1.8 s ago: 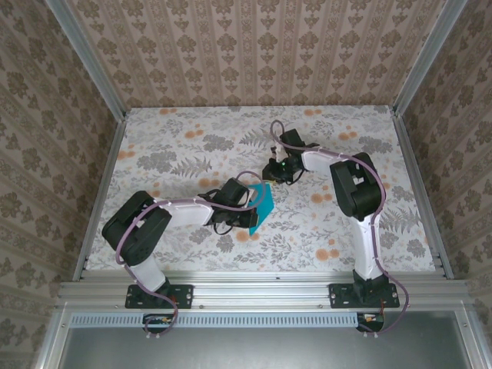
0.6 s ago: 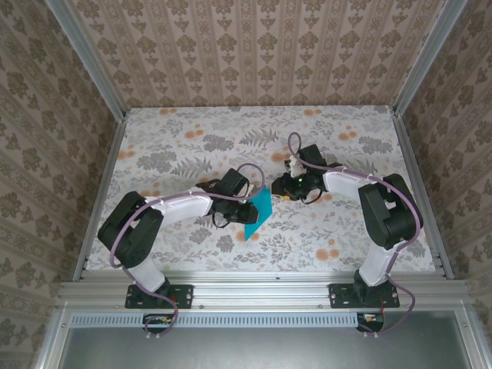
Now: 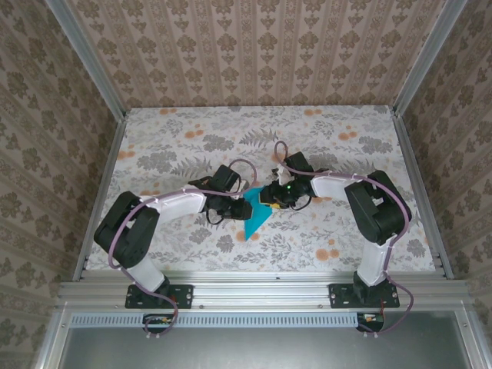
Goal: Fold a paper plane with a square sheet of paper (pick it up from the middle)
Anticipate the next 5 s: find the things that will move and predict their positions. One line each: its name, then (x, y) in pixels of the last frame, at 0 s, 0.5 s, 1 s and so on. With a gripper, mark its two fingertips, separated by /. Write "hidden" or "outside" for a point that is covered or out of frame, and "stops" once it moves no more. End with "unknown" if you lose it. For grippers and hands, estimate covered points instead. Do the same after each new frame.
teal folded paper: (257, 210) (257, 210) (255, 207) (254, 205) (254, 203) (253, 202) (252, 200) (250, 195) (248, 190) stops
robot's left gripper: (243, 215)/(249, 215) (246, 216)/(251, 216) (246, 216)/(247, 216) (247, 210)/(247, 210) (246, 209)/(246, 209) (243, 208)/(246, 207) (230, 210)/(241, 207) (231, 211)/(242, 204) (230, 213)/(242, 205) (237, 213)/(247, 205) (242, 207)/(247, 203)
robot's right gripper: (259, 202)/(266, 205) (258, 201)/(265, 203) (254, 203)/(262, 207) (251, 200)/(258, 204) (246, 194)/(251, 199) (248, 197)/(250, 199) (249, 198)/(250, 198) (247, 189)/(247, 189) (247, 185)/(247, 185) stops

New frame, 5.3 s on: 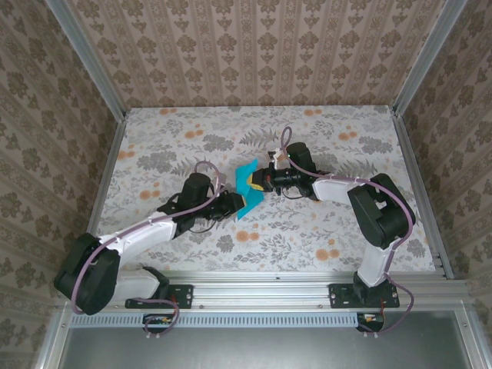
teal folded paper: (248, 189) (247, 188) (239, 184) (240, 188) (240, 191) (246, 197) (257, 204) (258, 207) (258, 207) (259, 206) (265, 204)
robot's left gripper: (242, 205)/(245, 203) (242, 205)/(242, 204) (234, 201)/(234, 201) (200, 194)/(201, 195) (222, 199)/(225, 202) (243, 212)/(247, 216) (257, 223)/(267, 230) (253, 209)/(266, 214) (217, 211)/(231, 210) (221, 210)/(234, 209) (224, 212)/(237, 211)
robot's right gripper: (247, 183)/(247, 183) (247, 183)/(247, 184) (253, 181)/(257, 185) (271, 176)/(276, 180) (293, 172)/(298, 177) (300, 174)/(305, 179) (300, 184)/(305, 189) (283, 196)/(286, 199) (254, 212)/(257, 213) (260, 218)/(261, 218) (271, 218)/(272, 218)

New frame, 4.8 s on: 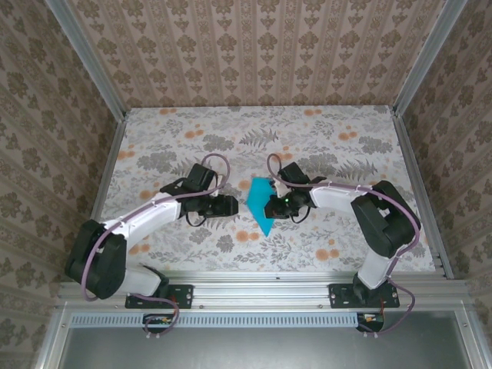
teal folded paper: (262, 204) (268, 204) (274, 204) (275, 204) (277, 204) stops
robot's left gripper: (223, 211)/(235, 210) (231, 215)/(243, 213) (249, 211)/(260, 208) (257, 207)/(266, 204) (263, 202)/(264, 201) (263, 205)/(263, 205) (266, 204)/(266, 204) (274, 203)/(275, 203) (277, 204)/(277, 204) stops
robot's right gripper: (265, 216)/(267, 216) (274, 218)/(275, 218) (275, 217)/(275, 217) (275, 217)/(275, 217) (276, 217)/(276, 217) (281, 216)/(282, 217) stops

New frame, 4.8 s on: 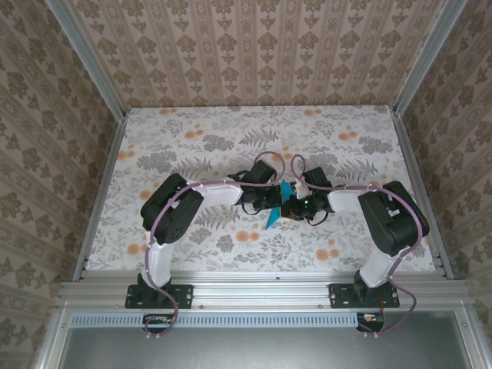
teal folded paper: (280, 205) (280, 207) (281, 208) (281, 209) (282, 209) (282, 209) (281, 210) (282, 211) (282, 211) (284, 212) (285, 215)
robot's left gripper: (279, 204)/(279, 204) (278, 206)/(279, 206) (278, 207)/(283, 207) (280, 208)/(283, 208) (281, 208)/(282, 208) (280, 209)/(285, 209) (274, 207)/(283, 208) (265, 225)/(274, 228) (263, 226)/(270, 229) stops
robot's right gripper: (280, 215)/(281, 215) (285, 207)/(287, 208) (286, 196)/(289, 199) (285, 198)/(288, 202) (283, 198)/(287, 202) (285, 203)/(286, 204) (285, 204)/(285, 204) (286, 206)/(286, 206) (285, 204)/(286, 204) (286, 205)/(286, 205) (289, 211)/(289, 211)

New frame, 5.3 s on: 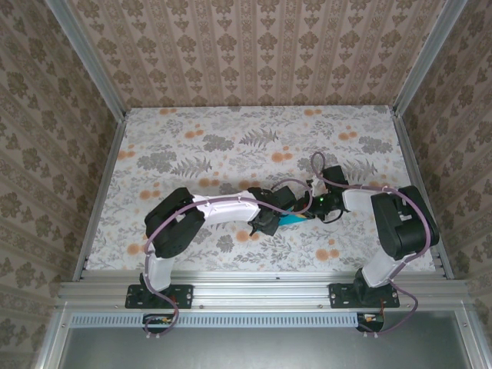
robot's left gripper: (259, 223)/(265, 226) (259, 222)/(264, 225) (259, 222)/(265, 226) (259, 220)/(266, 226) (260, 220)/(269, 229) (264, 209)/(271, 213) (268, 219)/(270, 220) (272, 221)/(273, 221) (274, 223)/(276, 224) stops

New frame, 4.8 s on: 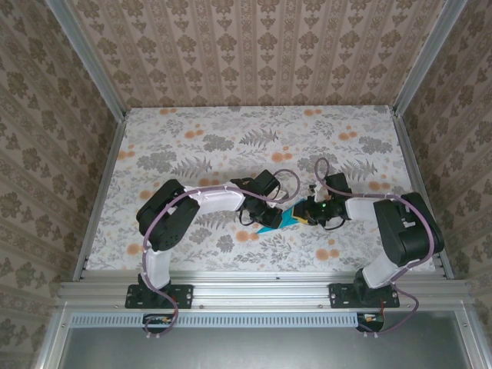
robot's right gripper: (291, 215)/(294, 217) (290, 212)/(295, 215) (289, 220)/(293, 223) (290, 221)/(290, 221) (293, 222)/(293, 222) (293, 222)/(293, 222) (293, 222)/(293, 222) (294, 221)/(297, 222) (299, 211)/(301, 212) (283, 215)/(284, 216) (283, 215)/(283, 215)

